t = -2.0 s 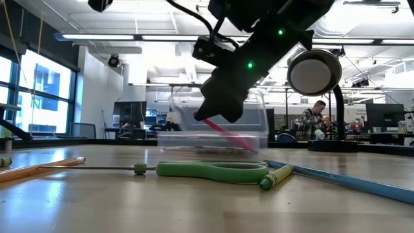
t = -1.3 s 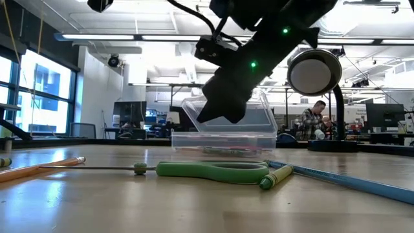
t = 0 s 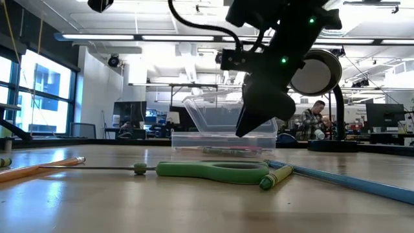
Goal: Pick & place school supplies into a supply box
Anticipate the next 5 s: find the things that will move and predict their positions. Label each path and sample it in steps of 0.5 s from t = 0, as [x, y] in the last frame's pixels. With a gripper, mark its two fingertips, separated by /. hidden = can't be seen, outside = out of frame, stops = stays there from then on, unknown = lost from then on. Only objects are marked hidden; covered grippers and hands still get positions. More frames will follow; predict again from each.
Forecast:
robot's left gripper: outside [160, 3]/outside [165, 14]/outside [83, 64]/[100, 39] outside outside outside outside [132, 126]/[134, 126] [174, 122]/[181, 119] [103, 117]/[113, 112]
robot's right gripper: [237, 136]/[238, 129] [242, 139]/[241, 132] [271, 143]/[267, 134] [288, 113]/[283, 105] [288, 94]/[283, 88] [287, 94]/[283, 88] [286, 94]/[281, 88] [284, 93]/[280, 87] [284, 93]/[280, 87] [288, 95]/[283, 89] [287, 94]/[282, 88]

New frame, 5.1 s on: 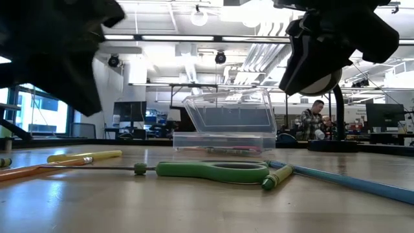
yellow marker: [85, 157] [97, 156] [110, 155] [119, 153] [119, 151] [121, 151] [154, 115] [206, 100] [207, 117] [208, 134] [210, 145]
robot's left gripper: [94, 115]/[103, 111] [86, 144]/[92, 142] [108, 156]/[114, 154] [120, 155]/[132, 155] [128, 159]/[142, 158] [136, 162]/[139, 161] [174, 120]/[177, 120] [222, 109]/[224, 109] [226, 123]/[227, 124] [227, 114]/[228, 120] [225, 97]/[226, 100]
robot's right gripper: [286, 94]/[282, 88] [282, 91]/[277, 86] [279, 90]/[274, 85] [277, 88]/[272, 84] [278, 89]/[273, 85] [278, 90]/[273, 85] [278, 89]/[273, 84] [323, 97]/[315, 92] [328, 91]/[320, 86] stops

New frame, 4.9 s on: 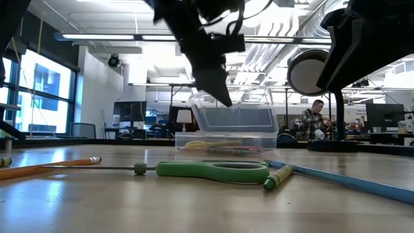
robot's left gripper: [227, 100]/[229, 105] [163, 58]/[162, 58] [82, 8]/[84, 6] [60, 110]/[64, 109] [27, 115]/[38, 110] outside outside outside outside [19, 140]/[26, 146] outside
robot's right gripper: [328, 90]/[319, 86] [328, 90]/[321, 86] [328, 87]/[320, 83] [327, 84]/[317, 80] [323, 80]/[312, 77] [319, 74]/[308, 71] [315, 64]/[302, 63] [312, 59]/[298, 58] [313, 58]/[298, 58] [311, 55]/[297, 56] [308, 53]/[293, 55]

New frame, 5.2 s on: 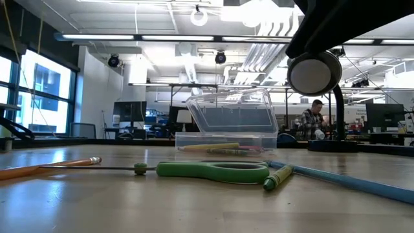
robot's left gripper: outside outside outside outside outside outside outside outside outside outside [32, 160]/[30, 161]
robot's right gripper: [306, 52]/[291, 53] [305, 48]/[289, 50] [304, 45]/[288, 47] [303, 44]/[288, 46] [303, 44]/[288, 46] [301, 41]/[285, 43] [299, 39]/[284, 42] [294, 30]/[279, 34] [293, 28]/[278, 33] [284, 33]/[271, 37] [286, 35]/[272, 40]

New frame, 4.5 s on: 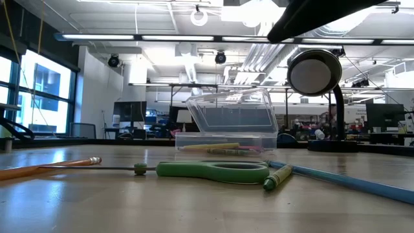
robot's left gripper: outside [32, 160]/[30, 161] [86, 159]/[87, 160] [95, 172]/[100, 175] [74, 182]/[78, 185] [87, 173]/[88, 174] [82, 186]/[86, 192] [90, 184]/[94, 188] [106, 170]/[108, 170] [172, 143]/[174, 143] [232, 125]/[234, 124]
robot's right gripper: [284, 33]/[271, 37] [286, 35]/[272, 40] [288, 36]/[274, 40] [294, 36]/[277, 41] [302, 36]/[282, 41] [303, 37]/[282, 41] [303, 37]/[283, 41] [304, 37]/[283, 41] [298, 34]/[279, 39] [288, 37]/[272, 40] [296, 48]/[279, 49]

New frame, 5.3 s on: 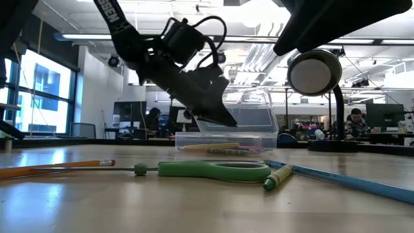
green crayon: [213, 122] [225, 151] stops
orange pencil: [54, 168] [54, 168] [54, 168] [54, 168] [53, 168] [52, 168] [50, 167] [58, 166] [60, 166] [65, 149] [123, 111]
robot's left gripper: [232, 124]/[234, 123] [230, 122]/[235, 121] [204, 125]/[208, 124] [149, 91]/[155, 90] [9, 100]/[18, 93] outside outside [71, 176]/[81, 178] [86, 185]/[95, 186] [106, 170]/[109, 170] [160, 97]/[162, 97]
robot's right gripper: [296, 49]/[279, 50] [297, 49]/[280, 51] [299, 54]/[282, 54] [301, 56]/[284, 56] [301, 56]/[284, 56] [288, 53]/[273, 53] [287, 52]/[272, 53] [281, 42]/[265, 43] [286, 41]/[269, 44] [281, 41]/[265, 42] [277, 39]/[264, 41]

